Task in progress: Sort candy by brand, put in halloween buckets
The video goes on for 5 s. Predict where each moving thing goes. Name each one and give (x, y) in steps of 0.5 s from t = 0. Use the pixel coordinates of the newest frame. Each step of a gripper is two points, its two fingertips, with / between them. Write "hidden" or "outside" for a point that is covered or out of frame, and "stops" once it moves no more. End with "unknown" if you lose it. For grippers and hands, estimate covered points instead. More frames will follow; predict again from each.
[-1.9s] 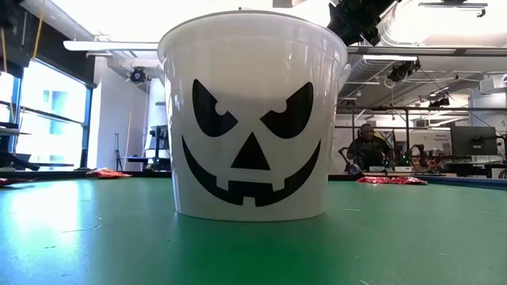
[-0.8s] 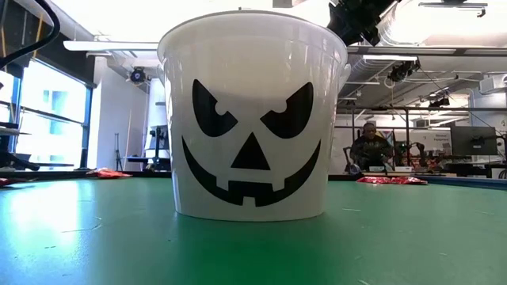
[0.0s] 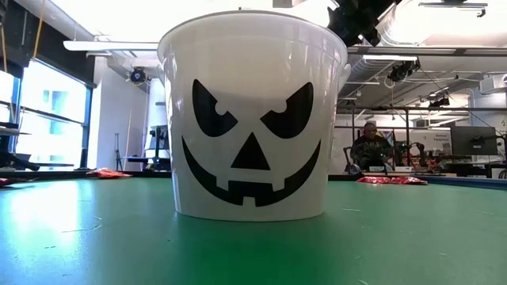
red candy packet: hidden hidden hidden hidden hidden hidden hidden hidden (1, 192) (3, 190) (7, 170)
robot's left gripper: outside outside outside outside outside outside outside outside outside (9, 188)/outside outside

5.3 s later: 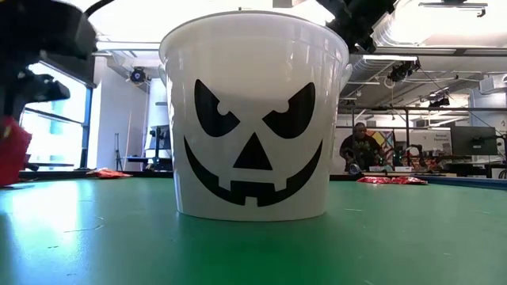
robot's left gripper: (0, 142)/outside (143, 86)/(143, 86) (255, 51)/(255, 50) (265, 105)/(266, 105) (262, 135)/(263, 135) (259, 123)/(265, 118) (248, 76)/(256, 67) (218, 61)/(224, 48) (205, 66)/(211, 52) stops
robot's right gripper: (314, 66)/(314, 66) (313, 66)/(313, 66) (314, 66)/(315, 66) (319, 70)/(319, 70) (319, 70)/(319, 70) (318, 71)/(318, 71) (349, 91)/(349, 91) (348, 135)/(348, 135) (393, 160)/(396, 160) (386, 167)/(394, 165) (401, 186)/(406, 183)

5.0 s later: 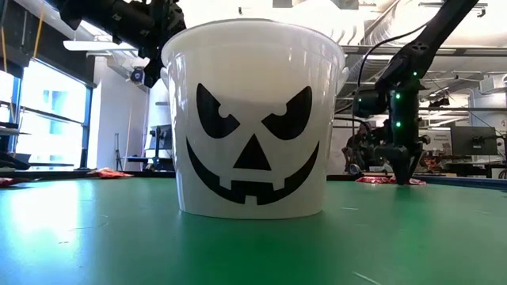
red Skittles packet: (407, 181) (408, 180) (409, 180) (402, 173) (382, 154) (362, 135) (349, 123) hidden hidden hidden hidden
robot's right gripper: (401, 186)/(406, 183) (391, 173)/(395, 171) (394, 178)/(397, 175) (397, 186)/(398, 186) (388, 164)/(388, 164) (363, 124)/(363, 124) (323, 79)/(323, 79) (287, 46)/(287, 46) (242, 66)/(242, 66) (242, 109)/(242, 109) (240, 106)/(247, 114)

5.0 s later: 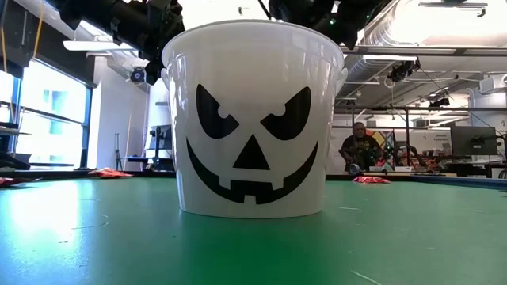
red Skittles packet: hidden hidden hidden hidden hidden hidden (505, 205) (503, 196) (500, 194) (500, 194) (501, 202)
robot's right gripper: (240, 106)/(247, 114) (263, 55)/(271, 67) (354, 74)/(356, 85) outside/(502, 52) outside outside outside outside outside outside/(504, 166) outside

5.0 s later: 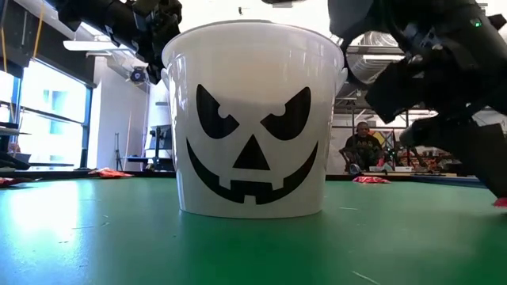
red Skittles packet: (501, 202) hidden hidden hidden hidden hidden hidden hidden (421, 41) hidden hidden
robot's right gripper: outside outside outside outside outside outside outside outside (405, 41)/(405, 41) (273, 52)/(273, 52) (239, 91)/(239, 91)

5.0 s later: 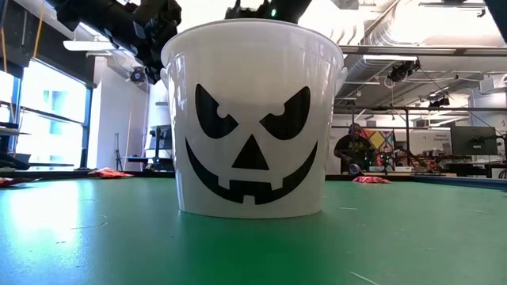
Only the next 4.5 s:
robot's left gripper: (202, 72)/(204, 62) (197, 81)/(200, 72) (172, 91)/(177, 83) (155, 111)/(162, 106) (127, 125)/(135, 123) (113, 143)/(122, 146) (101, 150)/(114, 154) (93, 158)/(104, 166) (99, 165)/(108, 171) (104, 171)/(105, 172)
robot's right gripper: (239, 91)/(239, 91) (236, 128)/(236, 128) (236, 128)/(236, 129) (232, 95)/(240, 100) (238, 80)/(238, 80) (278, 65)/(278, 65) (303, 63)/(303, 63) (303, 63)/(303, 63) (303, 62)/(303, 62) (303, 57)/(303, 57)

